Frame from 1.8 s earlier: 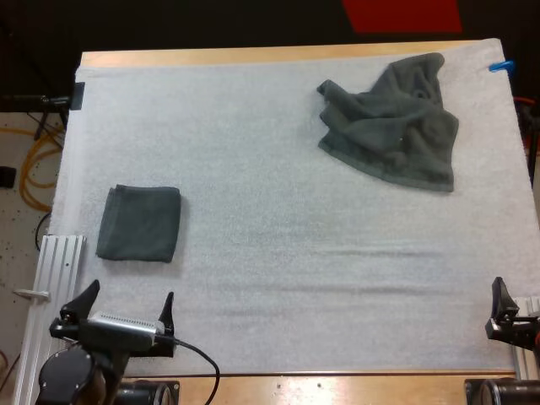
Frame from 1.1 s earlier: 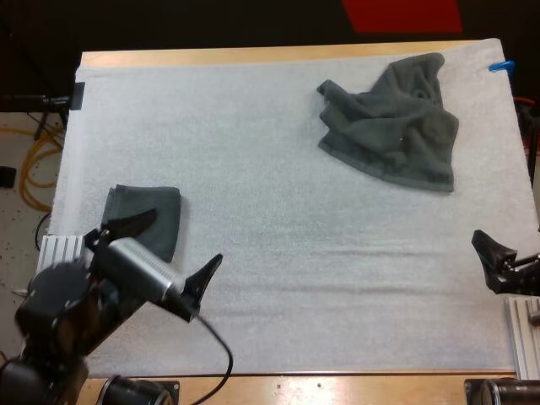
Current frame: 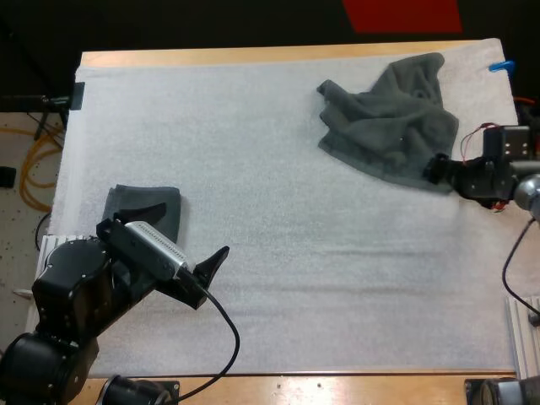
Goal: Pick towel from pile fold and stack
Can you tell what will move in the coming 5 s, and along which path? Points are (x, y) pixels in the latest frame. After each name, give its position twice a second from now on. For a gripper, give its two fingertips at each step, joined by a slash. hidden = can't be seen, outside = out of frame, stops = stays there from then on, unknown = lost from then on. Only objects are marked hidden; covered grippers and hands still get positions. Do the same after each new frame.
dark gray towel: (395, 141) (394, 139) (396, 137) (386, 165) (377, 194) (359, 218) (327, 235) (295, 251) (289, 255) (300, 241) (292, 145)
robot's left gripper: (167, 213)/(225, 245) (167, 213)/(225, 245) (167, 212)/(225, 245) (167, 212)/(225, 245) (167, 212)/(225, 245) (167, 212)/(225, 245) (167, 212)/(225, 245) (167, 213)/(225, 246) (168, 223)/(225, 255) stops
robot's right gripper: (432, 177)/(477, 183) (434, 173)/(456, 182) (446, 169)/(447, 170) (509, 104)/(512, 104) (492, 97)/(495, 96) (285, 215)/(286, 213) (249, 255)/(276, 219) (312, 224)/(339, 204) (317, 247)/(340, 232) (331, 225)/(332, 225) (305, 84)/(306, 83)

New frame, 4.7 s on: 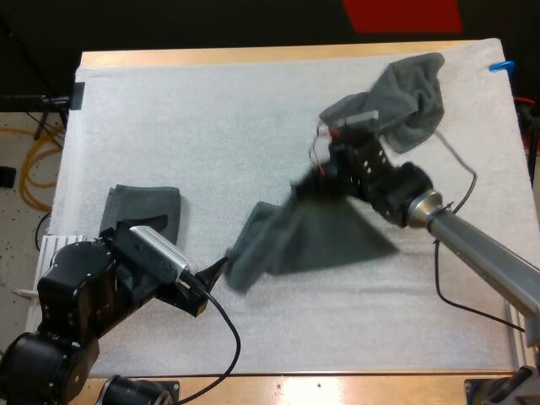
dark gray towel: (308, 232) (293, 126) (321, 169) (328, 203) (336, 237) (343, 265) (343, 265) (343, 265) (363, 261) (373, 258) (374, 257)
robot's left gripper: (168, 224)/(225, 255) (168, 224)/(225, 255) (168, 224)/(225, 255) (168, 221)/(225, 252) (173, 215)/(229, 249) (179, 212)/(233, 245) (179, 213)/(233, 246) (179, 213)/(233, 246) (181, 212)/(235, 242) (253, 177)/(299, 209) (296, 130)/(341, 155)
robot's right gripper: (322, 170)/(323, 170) (312, 86)/(313, 85) (335, 226)/(336, 225) (366, 318)/(367, 317) (377, 341)/(396, 326) (382, 261)/(416, 244) (382, 238)/(412, 227) (385, 237)/(404, 230) (423, 234)/(424, 234) (453, 215)/(454, 214) (455, 218)/(456, 218)

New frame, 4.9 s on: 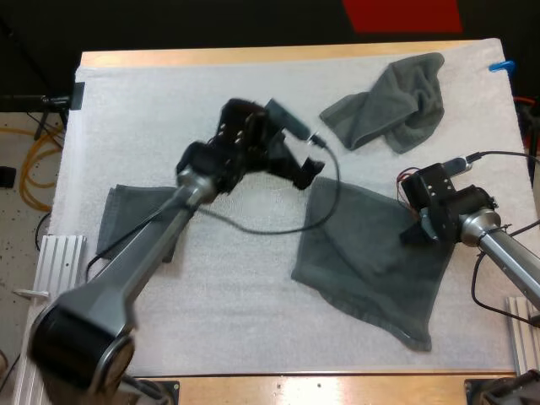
dark gray towel: (374, 257) (374, 257) (374, 257) (376, 249) (369, 251) (349, 268) (329, 285) (320, 262) (313, 233) (310, 221) (310, 225)
robot's left gripper: (286, 136)/(331, 160) (319, 146)/(363, 172) (313, 168)/(355, 192) (335, 187)/(336, 188) (334, 134)/(334, 135) (284, 169)/(284, 169) (257, 251)/(257, 251) (269, 209)/(269, 209) (254, 171)/(254, 171) (250, 153)/(261, 156) (217, 115)/(259, 124)
robot's right gripper: (455, 219)/(456, 218) (456, 220)/(457, 219) (456, 220)/(457, 219) (456, 220)/(457, 219) (461, 159)/(462, 158) (437, 194)/(439, 193) (428, 238)/(429, 237) (386, 187)/(387, 186) (387, 162)/(388, 162) (376, 146)/(391, 140) (393, 101)/(437, 85)

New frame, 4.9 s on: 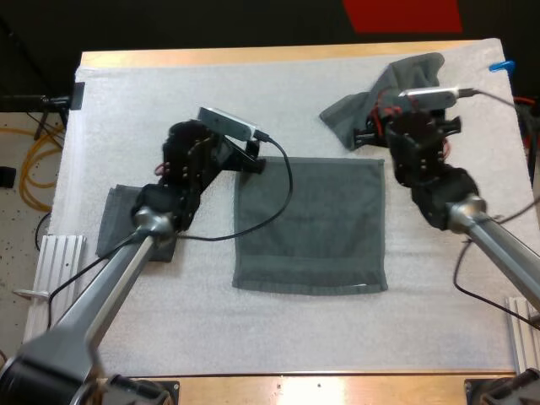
dark gray towel: (310, 225) (310, 225) (310, 225) (310, 225) (310, 225) (311, 225) (312, 226) (312, 226) (312, 226) (313, 227) (317, 237)
robot's left gripper: (228, 121)/(268, 130) (167, 158)/(217, 168) (158, 244)/(203, 247) (165, 251)/(209, 255) (166, 251)/(210, 255) (167, 251)/(211, 256) (210, 267)/(247, 266) (232, 273)/(266, 269) (247, 275)/(277, 269) (261, 281)/(278, 275) (260, 294)/(260, 294)
robot's right gripper: (384, 110)/(425, 94) (422, 155)/(473, 144) (421, 267)/(464, 259) (381, 288)/(414, 291) (359, 277)/(387, 283) (368, 278)/(380, 281) (381, 279)/(383, 280) (381, 279)/(383, 280) (381, 279)/(383, 280) (381, 279)/(383, 280) (381, 295)/(384, 295)

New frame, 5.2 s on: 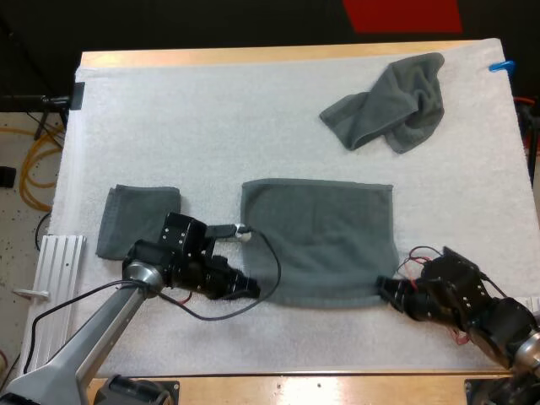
dark gray towel: (320, 243) (320, 214) (318, 211) (317, 211) (317, 211) (317, 211) (317, 211) (317, 211) (317, 211) (320, 200) (320, 198)
robot's left gripper: (259, 290)/(259, 290) (278, 236)/(278, 236) (260, 215)/(260, 215) (258, 207)/(267, 202) (261, 147)/(275, 144) (225, 156)/(258, 164) (203, 204)/(242, 213) (201, 223)/(240, 231) stops
robot's right gripper: (385, 292)/(387, 292) (392, 233)/(394, 234) (383, 224)/(384, 225) (373, 205)/(391, 214) (382, 163)/(409, 166) (385, 159)/(386, 158) (341, 189)/(341, 189) (309, 225)/(309, 225) (308, 232)/(308, 232) (326, 193)/(326, 193) (330, 115)/(333, 113)

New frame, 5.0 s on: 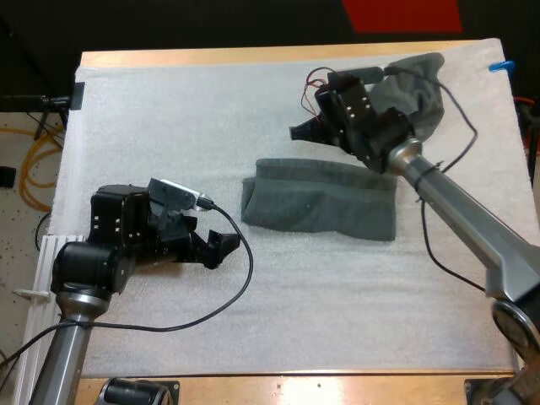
dark gray towel: (320, 198) (320, 198) (320, 198) (320, 198) (322, 200) (334, 203) (356, 205) (373, 207) (369, 206) stops
robot's left gripper: (201, 223)/(240, 231) (197, 223)/(236, 231) (198, 215)/(236, 218) (200, 215)/(238, 219) (200, 215)/(238, 219) (200, 215)/(238, 219) (200, 215)/(238, 219) (200, 215)/(238, 219) (200, 214)/(238, 218) (239, 200)/(273, 200) (304, 213)/(337, 200)
robot's right gripper: (330, 115)/(333, 113) (375, 128)/(418, 111) (409, 174)/(447, 173) (379, 201)/(406, 209) (367, 213)/(376, 215) (415, 213)/(417, 213) (448, 202)/(449, 202) (371, 211)/(372, 211) (330, 206)/(360, 202) (349, 190)/(385, 171) (410, 215)/(458, 191)

